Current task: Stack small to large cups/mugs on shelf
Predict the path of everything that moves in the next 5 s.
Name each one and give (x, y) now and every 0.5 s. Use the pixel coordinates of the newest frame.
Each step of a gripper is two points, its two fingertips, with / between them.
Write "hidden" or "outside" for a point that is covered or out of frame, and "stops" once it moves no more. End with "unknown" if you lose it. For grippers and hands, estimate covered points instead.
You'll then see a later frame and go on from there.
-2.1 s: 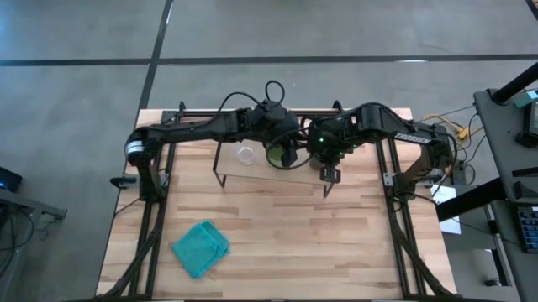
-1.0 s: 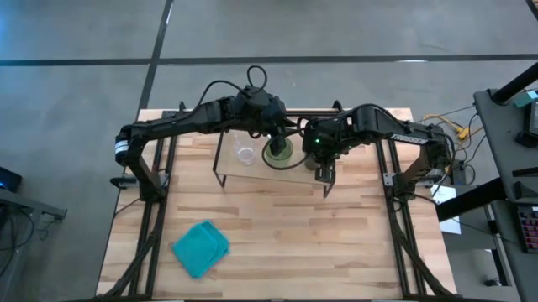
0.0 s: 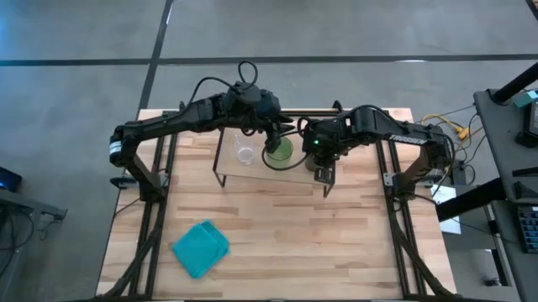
robot's left gripper: (292, 120)/(293, 125) (275, 110)/(276, 115) (216, 88)/(217, 94) (191, 107)/(191, 113) (164, 113)/(164, 117) (167, 129)/(166, 133) (175, 137)/(175, 141) (186, 146)/(185, 150) (205, 161)/(204, 166) (207, 163)/(206, 167) (213, 168)/(212, 171)
robot's right gripper: (313, 161)/(314, 159) (319, 160)/(320, 156) (330, 144)/(331, 140) (370, 130)/(370, 127) (395, 140)/(393, 136) (380, 157)/(378, 153) (368, 168)/(367, 165) (358, 175)/(356, 172) (353, 180)/(351, 177) (349, 182)/(347, 180) (348, 183)/(346, 180)

